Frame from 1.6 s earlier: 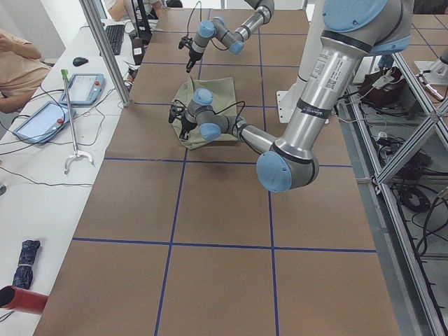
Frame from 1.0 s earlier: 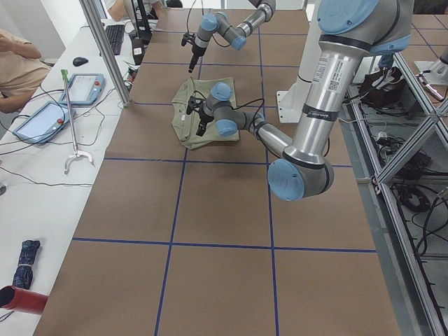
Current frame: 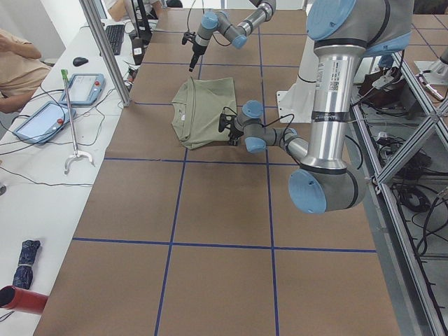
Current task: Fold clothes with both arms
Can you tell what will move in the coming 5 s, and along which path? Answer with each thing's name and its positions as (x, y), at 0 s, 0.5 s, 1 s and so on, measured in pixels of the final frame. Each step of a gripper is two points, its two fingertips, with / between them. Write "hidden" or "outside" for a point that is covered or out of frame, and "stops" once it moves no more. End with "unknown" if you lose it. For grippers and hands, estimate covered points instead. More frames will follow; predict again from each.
olive green shirt: (205, 112) (205, 112) (205, 112) (203, 114) (198, 118) (193, 122) (186, 125) (180, 128) stops
robot's left gripper: (229, 145)/(230, 135) (233, 141)/(234, 134) (234, 139)/(235, 137) (228, 139)/(228, 139) (194, 152)/(194, 151) (156, 155)/(156, 155) (135, 158)/(136, 157) (136, 154)/(144, 145) (143, 152)/(153, 140) stops
robot's right gripper: (191, 72)/(194, 64) (191, 72)/(194, 64) (191, 72)/(194, 64) (191, 71)/(195, 63) (191, 71)/(195, 63) (191, 71)/(195, 63) (192, 72)/(196, 64) (191, 80)/(196, 72) (187, 95)/(192, 90) (191, 101)/(196, 97) (194, 103)/(198, 98)

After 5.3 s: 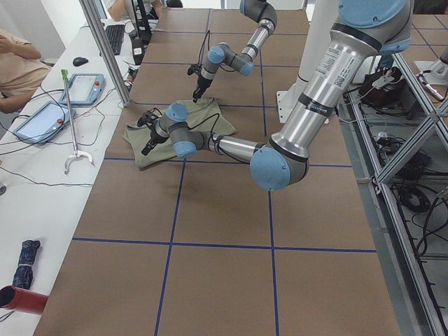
olive green shirt: (177, 129) (186, 124) (195, 119) (203, 115) (210, 111) (216, 108) stops
robot's right gripper: (195, 103)/(199, 100) (197, 102)/(197, 101) (207, 93)/(207, 93) (235, 88)/(235, 88) (245, 84)/(245, 84) (242, 86)/(243, 81) (240, 93)/(239, 83) (250, 96)/(247, 89) (253, 97)/(251, 91) (252, 95)/(252, 94) (251, 94)/(251, 94)

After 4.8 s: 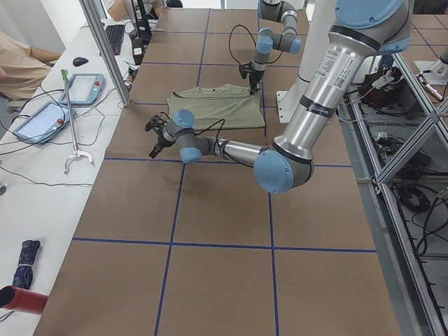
robot's left gripper: (152, 156)/(162, 144) (152, 156)/(162, 144) (152, 156)/(162, 144) (152, 156)/(162, 144) (152, 155)/(162, 143) (160, 148)/(168, 135) (193, 132)/(197, 115) (229, 126)/(229, 109) (245, 128)/(244, 113) (257, 128)/(254, 116) (260, 127)/(257, 118)
robot's right gripper: (252, 94)/(252, 94) (248, 91)/(248, 91) (251, 86)/(251, 86) (256, 90)/(256, 88) (249, 89)/(248, 81) (236, 84)/(237, 76) (233, 79)/(236, 76) (232, 75)/(236, 73) stops

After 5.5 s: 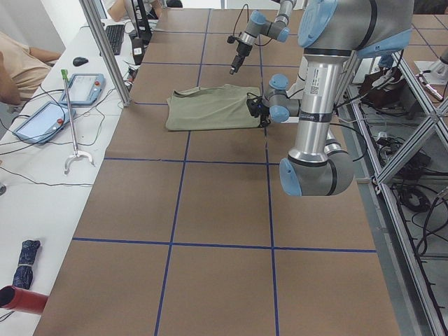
robot's right gripper: (231, 75)/(235, 73) (231, 75)/(235, 73) (231, 75)/(235, 73) (231, 75)/(235, 74) (231, 75)/(235, 73) (231, 75)/(235, 73) (230, 75)/(235, 74) (234, 80)/(239, 79) (245, 88)/(251, 85) (251, 92)/(256, 88) (251, 93)/(254, 90)

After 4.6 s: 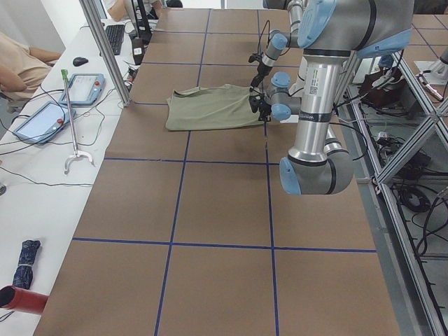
olive green shirt: (216, 108) (216, 108) (216, 108) (215, 108) (219, 107) (224, 106) stops
robot's left gripper: (260, 120)/(260, 120) (260, 120)/(260, 120) (260, 120)/(260, 120) (261, 115)/(261, 115) (270, 90)/(270, 90) (264, 87)/(264, 87) (238, 102)/(238, 102) (220, 107)/(220, 106) (214, 116)/(214, 115) (211, 120)/(212, 115) (204, 122)/(207, 109)
robot's right gripper: (251, 92)/(255, 88) (251, 93)/(253, 91) (250, 93)/(253, 91) (250, 89)/(250, 89) (259, 65)/(259, 65) (257, 64)/(257, 64) (237, 75)/(237, 75) (224, 80)/(224, 79) (220, 85)/(220, 85) (212, 84)/(215, 82) (209, 83)/(215, 77)

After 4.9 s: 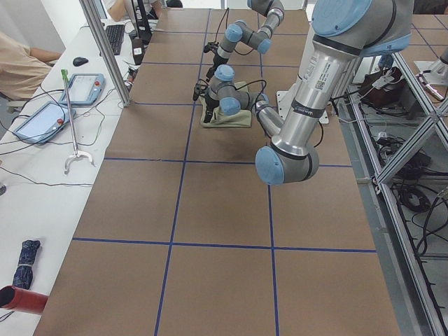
robot's left gripper: (205, 122)/(208, 109) (201, 122)/(205, 109) (201, 122)/(205, 108) (202, 122)/(206, 108) (202, 122)/(206, 109) (208, 122)/(212, 109) (224, 125)/(228, 114) (219, 127)/(223, 116) (187, 132)/(190, 122) (171, 137)/(176, 126) (175, 132)/(180, 120)
robot's right gripper: (208, 83)/(215, 77) (221, 93)/(226, 86) (224, 99)/(227, 91) (209, 96)/(213, 88) (192, 85)/(196, 75) (190, 82)/(195, 73) (192, 81)/(197, 72) (192, 81)/(197, 72) (192, 81)/(197, 72) (193, 82)/(198, 73) (203, 92)/(208, 84)

